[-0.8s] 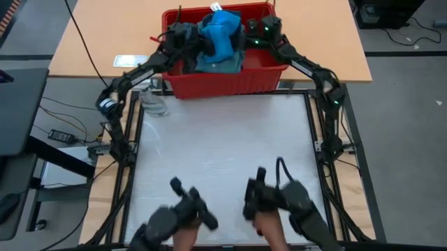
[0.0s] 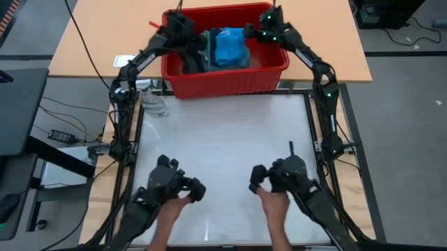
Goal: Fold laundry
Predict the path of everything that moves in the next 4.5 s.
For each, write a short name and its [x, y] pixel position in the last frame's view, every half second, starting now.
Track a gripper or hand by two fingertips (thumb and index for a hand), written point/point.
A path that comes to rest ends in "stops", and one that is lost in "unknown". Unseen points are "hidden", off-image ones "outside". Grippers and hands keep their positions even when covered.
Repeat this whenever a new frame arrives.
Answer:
hand on the left: [191, 199]/[178, 186] outside outside outside outside outside outside outside outside [15, 211]/[9, 205]
robot's left gripper: [197, 35]/[206, 39] [198, 38]/[203, 44] [194, 92]/[196, 97] [189, 134]/[189, 137] [178, 140]/[178, 140] [171, 140]/[171, 140] [175, 145]/[175, 145] stops
robot's right gripper: [240, 35]/[250, 39] [245, 36]/[249, 33] [250, 89]/[250, 88] [257, 126]/[257, 126] [272, 134]/[272, 134] [275, 140]/[275, 140] [276, 146]/[276, 146] stops

